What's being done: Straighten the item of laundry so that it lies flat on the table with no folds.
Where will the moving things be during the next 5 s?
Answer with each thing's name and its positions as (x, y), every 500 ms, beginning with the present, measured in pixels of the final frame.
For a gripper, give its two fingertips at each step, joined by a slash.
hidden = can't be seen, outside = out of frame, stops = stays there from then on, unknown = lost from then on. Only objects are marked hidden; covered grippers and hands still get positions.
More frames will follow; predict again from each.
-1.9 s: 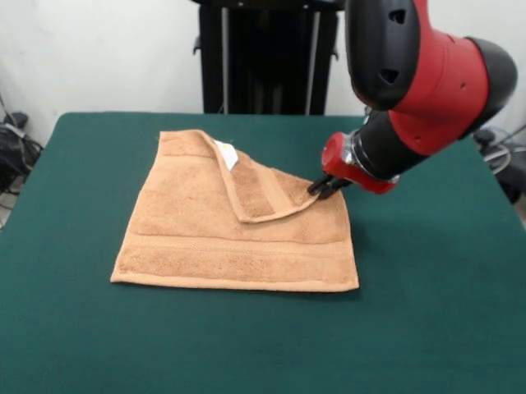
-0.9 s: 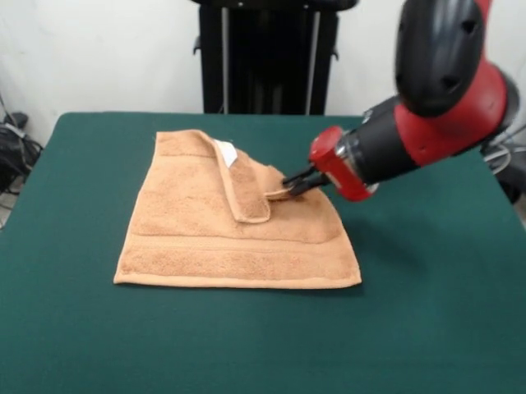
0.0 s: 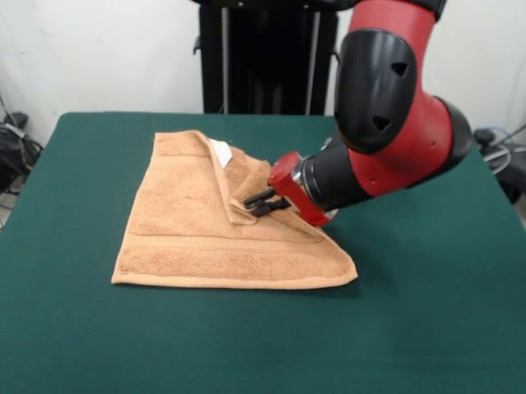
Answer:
gripper: (251, 213)/(251, 213) (238, 213)/(238, 213) (240, 212)/(240, 212) (244, 208)/(244, 208) (245, 205)/(245, 205) (249, 196)/(249, 196) (254, 177)/(254, 177) (248, 166)/(248, 166) (243, 162)/(243, 162) stops

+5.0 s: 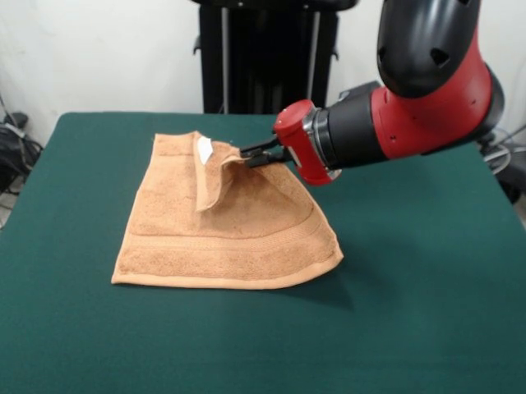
gripper: (244, 162)/(244, 162) (244, 162)/(244, 162) (244, 162)/(244, 162) (244, 162)/(244, 162) (244, 162)/(244, 162) (242, 162)/(242, 162) (241, 162)/(241, 162) (241, 162)/(241, 162) (240, 162)/(240, 162) (238, 161)/(238, 161) (233, 161)/(233, 161)

